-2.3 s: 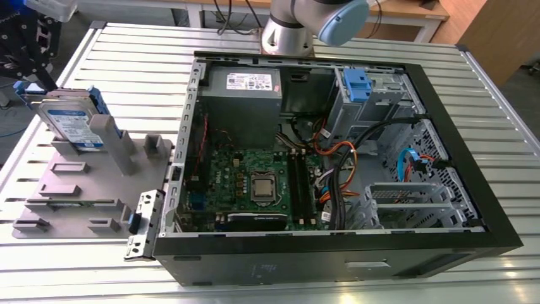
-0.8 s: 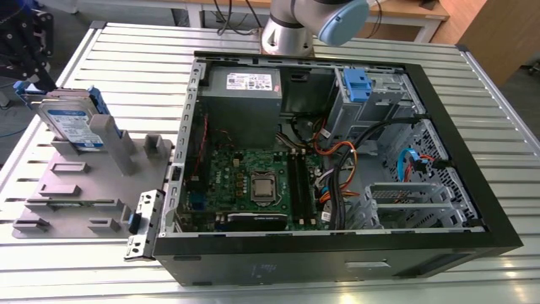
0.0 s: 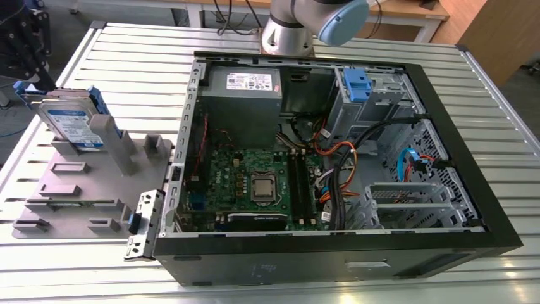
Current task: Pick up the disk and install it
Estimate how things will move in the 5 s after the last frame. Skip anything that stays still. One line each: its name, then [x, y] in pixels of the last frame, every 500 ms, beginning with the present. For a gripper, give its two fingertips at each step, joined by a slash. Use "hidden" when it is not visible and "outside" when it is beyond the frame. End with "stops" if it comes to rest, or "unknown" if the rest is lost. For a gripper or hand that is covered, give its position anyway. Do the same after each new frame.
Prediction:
gripper: [52, 90]/[51, 91] [52, 90]/[52, 90] [53, 90]/[53, 90] [57, 90]/[56, 90] [58, 89]/[58, 90] [59, 89]/[58, 90] [59, 89]/[59, 90] [59, 89]/[59, 90] [59, 89]/[59, 90] [62, 86]/[56, 93] [65, 80]/[52, 98]

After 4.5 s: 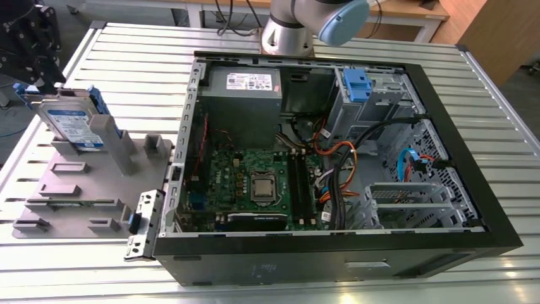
gripper: [62, 86]/[56, 93] [65, 80]/[52, 98] [66, 75]/[48, 100] [67, 76]/[49, 101] [69, 80]/[52, 105] [73, 85]/[56, 110] [74, 88]/[59, 113] stops

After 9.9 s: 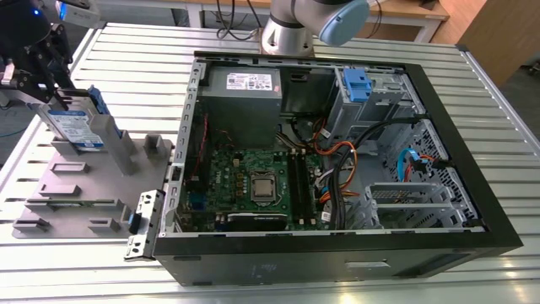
gripper: [74, 95]/[65, 111] [74, 95]/[65, 111] [74, 95]/[65, 111] [74, 95]/[65, 111] [74, 96]/[66, 110] [73, 98]/[67, 109] [73, 98]/[67, 109] [73, 98]/[67, 109] [72, 96]/[66, 108] [71, 93]/[64, 105] [68, 89]/[61, 101]

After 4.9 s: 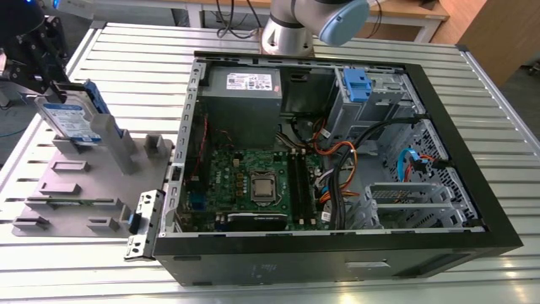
hard drive in blue caddy: [71, 111] [68, 107] [66, 103] [63, 99] [63, 99] [63, 99] [63, 99] [62, 97] [60, 92] [59, 90] [58, 88]
gripper: [68, 90]/[62, 102] [65, 85]/[58, 97] [61, 78]/[54, 90] [59, 75]/[51, 87] [59, 75]/[51, 87] [58, 75]/[51, 86] [58, 75]/[51, 86] [57, 73]/[49, 84] [54, 68]/[46, 80] [49, 61]/[41, 73] [48, 58]/[39, 70]

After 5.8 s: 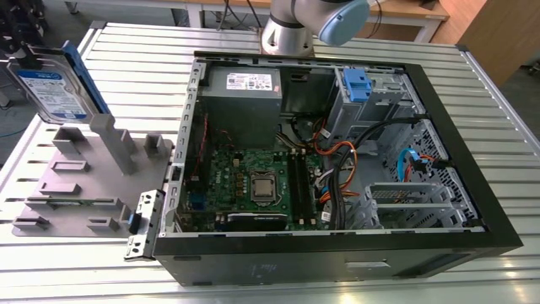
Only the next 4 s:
hard drive in blue caddy: [57, 84] [56, 83] [55, 82] [55, 82] [55, 82] [55, 82] [52, 77] [49, 72] [45, 65]
gripper: [47, 57]/[38, 69] [46, 56]/[38, 67] [46, 56]/[38, 67] [45, 55]/[37, 66] [45, 54]/[37, 66] [45, 54]/[36, 66] [42, 50]/[33, 62] [37, 42]/[28, 54] [33, 35]/[23, 47]

